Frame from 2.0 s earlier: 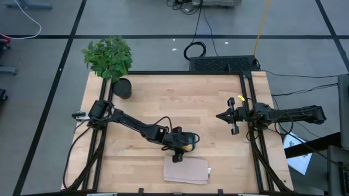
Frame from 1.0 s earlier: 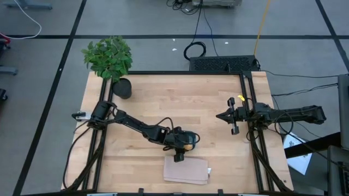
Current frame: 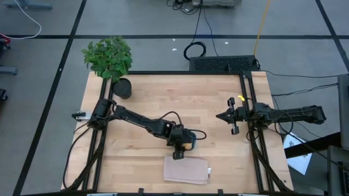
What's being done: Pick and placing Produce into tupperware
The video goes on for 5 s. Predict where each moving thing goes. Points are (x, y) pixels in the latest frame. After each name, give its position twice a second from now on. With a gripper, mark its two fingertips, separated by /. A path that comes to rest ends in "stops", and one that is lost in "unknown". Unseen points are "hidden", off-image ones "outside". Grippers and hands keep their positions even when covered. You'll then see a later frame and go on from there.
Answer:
robot's left gripper: (186, 142)/(186, 150) (184, 142)/(184, 149) (186, 141)/(185, 148) (186, 141)/(185, 148) (185, 141)/(185, 148) (185, 141)/(185, 148) (186, 142)/(185, 150) (186, 141)/(185, 151) (186, 140)/(186, 150) (180, 133)/(179, 141) (175, 128)/(175, 128)

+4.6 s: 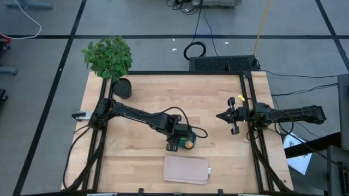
robot's left gripper: (179, 132)/(178, 138) (173, 128)/(173, 128) (166, 127)/(166, 127) (166, 129)/(166, 129) (165, 129)/(165, 129) (166, 132)/(166, 132) (167, 132)/(167, 132) (169, 135)/(169, 135) (169, 138)/(169, 138) (170, 140)/(170, 140) (171, 142)/(171, 142)
robot's right gripper: (216, 116)/(216, 116) (216, 116)/(216, 116) (214, 117)/(214, 117) (211, 124)/(211, 124) (209, 134)/(209, 134) (204, 138)/(204, 138) (202, 141)/(202, 141) stops

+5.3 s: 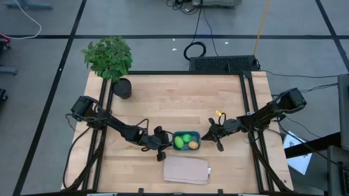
robot's left gripper: (173, 145)/(173, 145) (172, 142)/(172, 142) (173, 139)/(173, 139) (173, 141)/(173, 141) (173, 140)/(173, 140) (169, 139)/(169, 140) (161, 131)/(161, 131) (153, 123)/(153, 124) (143, 122)/(143, 122) (139, 121)/(139, 121) (135, 120)/(135, 120)
robot's right gripper: (201, 139)/(201, 139) (201, 139)/(201, 139) (200, 139)/(200, 139) (201, 139)/(201, 139) (201, 139)/(201, 139) (201, 139)/(201, 139) (207, 132)/(207, 132) (209, 126)/(209, 126) (212, 123)/(212, 123) (214, 121)/(214, 121) (215, 119)/(215, 119)

